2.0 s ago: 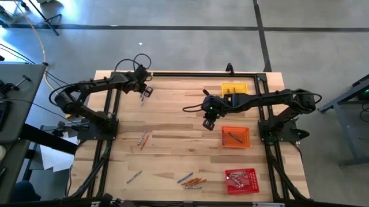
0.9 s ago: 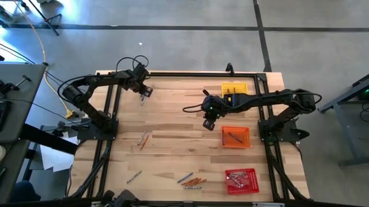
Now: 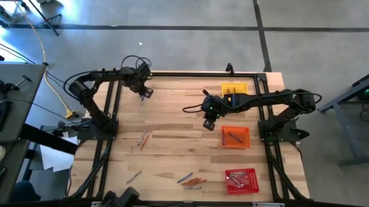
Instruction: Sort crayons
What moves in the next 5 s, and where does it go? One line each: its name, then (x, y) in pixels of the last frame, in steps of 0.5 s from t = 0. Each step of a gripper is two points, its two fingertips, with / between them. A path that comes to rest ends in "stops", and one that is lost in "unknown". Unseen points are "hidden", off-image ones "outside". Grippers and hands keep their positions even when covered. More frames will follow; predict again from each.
purple crayon: (141, 92) (142, 92) hidden (165, 93) (166, 99) (168, 111) (173, 117) (179, 122) (182, 127) (183, 137) (183, 137)
robot's left gripper: (139, 92)/(142, 93) (140, 94)/(141, 94) (141, 90)/(141, 90) (156, 86)/(156, 86) (166, 101)/(166, 101) (169, 113)/(169, 113) (179, 120)/(179, 120) (180, 124)/(180, 124) (186, 126)/(186, 126) (186, 128)/(186, 128) (186, 130)/(186, 130)
robot's right gripper: (204, 117)/(205, 115) (204, 117)/(205, 115) (204, 117)/(205, 115) (202, 116)/(203, 113) (183, 111)/(184, 109) (185, 115)/(186, 112) (178, 123)/(179, 121) stops

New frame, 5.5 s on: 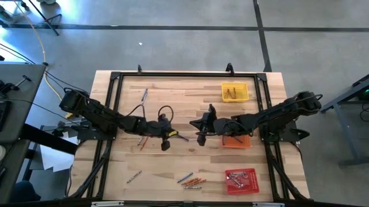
purple crayon: (183, 137) (183, 137) (183, 137) (183, 136) (182, 134) (183, 131) (186, 120) (187, 112) (184, 113) (185, 115) (185, 116)
robot's left gripper: (178, 133)/(178, 133) (175, 130)/(176, 134) (178, 133)/(178, 138) (179, 133)/(178, 139) (176, 136)/(176, 136) (178, 129)/(178, 129) (188, 117)/(188, 117) (185, 114)/(185, 114) (183, 113)/(183, 113) (186, 118)/(186, 118) (186, 120)/(186, 120)
robot's right gripper: (190, 123)/(190, 123) (195, 131)/(195, 131) (203, 137)/(204, 135) (204, 138)/(206, 135) (204, 139)/(206, 135) (208, 138)/(210, 135) (210, 119)/(212, 115) (204, 117)/(206, 113) (189, 118)/(191, 114) (183, 118)/(186, 114) (184, 117)/(186, 113)

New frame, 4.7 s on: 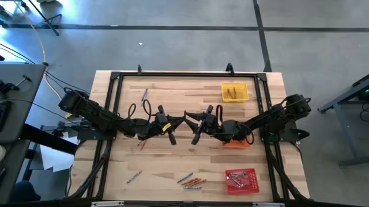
robot's left gripper: (186, 118)/(186, 118) (187, 122)/(187, 122) (187, 122)/(187, 122) (187, 122)/(188, 124) (186, 124)/(187, 129) (185, 121)/(186, 126) (184, 120)/(186, 125) (184, 120)/(186, 125) (184, 120)/(186, 125) (181, 119)/(183, 123) (151, 110)/(153, 113)
robot's right gripper: (183, 118)/(185, 114) (183, 119)/(185, 114) (183, 118)/(183, 116) (185, 114)/(185, 114) (214, 106)/(214, 106) (226, 130)/(226, 130) (235, 135)/(235, 135) (236, 136)/(236, 136) (235, 137)/(237, 136) (234, 136)/(237, 134) (218, 120)/(220, 118)

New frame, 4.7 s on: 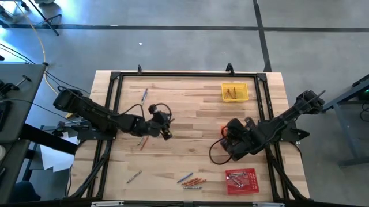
gray crayon: (144, 99) hidden hidden hidden hidden hidden hidden hidden hidden hidden (190, 110)
robot's left gripper: (172, 114)/(174, 118) (140, 106)/(143, 109) (141, 96)/(145, 98) (141, 98)/(144, 100) (141, 101)/(144, 103) (141, 104)/(144, 105) (142, 105)/(142, 105) (144, 109)/(144, 109) (161, 104)/(161, 104) (183, 98)/(183, 98) (191, 119)/(191, 119)
robot's right gripper: (227, 130)/(229, 128) (217, 114)/(219, 112) (217, 109)/(219, 106) (217, 109)/(219, 106) (217, 109)/(219, 107) (217, 109)/(219, 107) (217, 109)/(219, 107) (217, 109)/(219, 107) (217, 109)/(219, 107) (223, 109)/(225, 107) (215, 111)/(218, 109)

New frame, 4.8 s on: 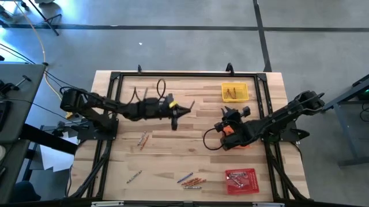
gray crayon: (191, 106) (189, 115) (187, 124) (186, 126) (186, 126) (187, 126) (187, 127) (186, 127) hidden hidden hidden
robot's left gripper: (191, 111)/(191, 111) (189, 128)/(189, 128) (186, 129)/(186, 129) (186, 127)/(186, 127) (186, 129)/(186, 129) (187, 130)/(187, 130) stops
robot's right gripper: (222, 108)/(224, 107) (207, 117)/(209, 115) (192, 125)/(193, 122) (189, 128)/(190, 124) (188, 126)/(188, 122) (186, 127)/(186, 124) (183, 127)/(184, 124) (183, 126)/(183, 125) (189, 116)/(189, 116) (213, 132)/(214, 132) (224, 157)/(224, 157)

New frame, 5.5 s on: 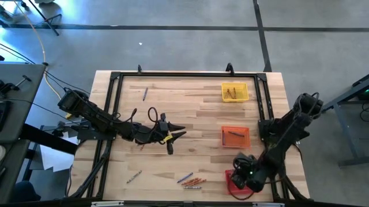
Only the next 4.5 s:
robot's left gripper: (185, 128)/(186, 132) (186, 128)/(186, 131) (186, 128)/(186, 131) (186, 128)/(186, 131) (180, 123)/(181, 126) (154, 108)/(156, 110) (146, 97)/(148, 99) (147, 92)/(149, 93) (144, 92)/(147, 93) (144, 94)/(147, 95)
robot's right gripper: (234, 174)/(234, 174) (242, 176)/(243, 176) (242, 175)/(242, 175) (242, 177)/(244, 174) (230, 176)/(231, 173) (212, 141)/(214, 138) (210, 129)/(211, 126) stops

